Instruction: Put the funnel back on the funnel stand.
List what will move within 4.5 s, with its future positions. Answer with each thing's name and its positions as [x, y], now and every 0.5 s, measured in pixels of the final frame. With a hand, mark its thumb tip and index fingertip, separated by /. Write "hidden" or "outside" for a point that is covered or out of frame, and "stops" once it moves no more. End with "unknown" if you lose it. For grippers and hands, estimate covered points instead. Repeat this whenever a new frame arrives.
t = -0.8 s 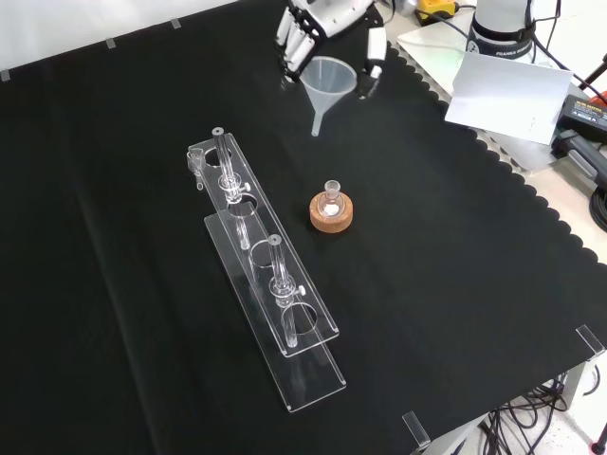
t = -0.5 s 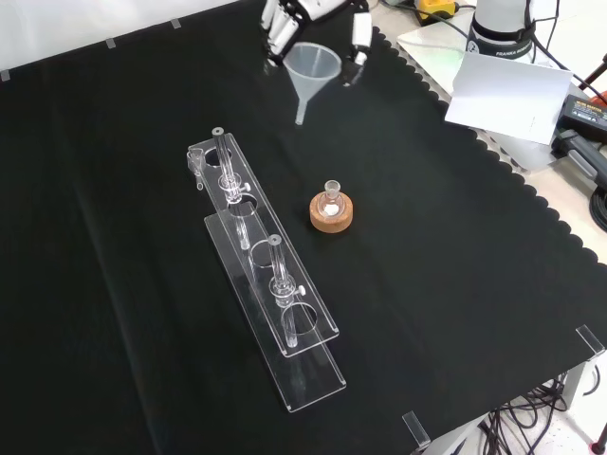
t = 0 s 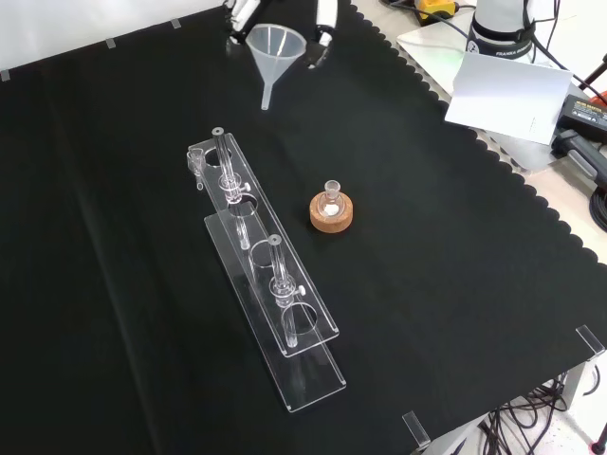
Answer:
translucent plastic funnel: [274, 56] [248, 68] [225, 78] [219, 94] [214, 111] [210, 126] [210, 137] [212, 147] stops
white five-fingered robot hand: [312, 64]/[232, 49] [286, 77]/[206, 63] [263, 86]/[182, 74] [257, 103]/[178, 93] [252, 119]/[174, 113] [247, 133]/[171, 130] [251, 137]/[169, 134] [260, 139]/[169, 134] [275, 123]/[180, 114] [295, 91]/[203, 75]

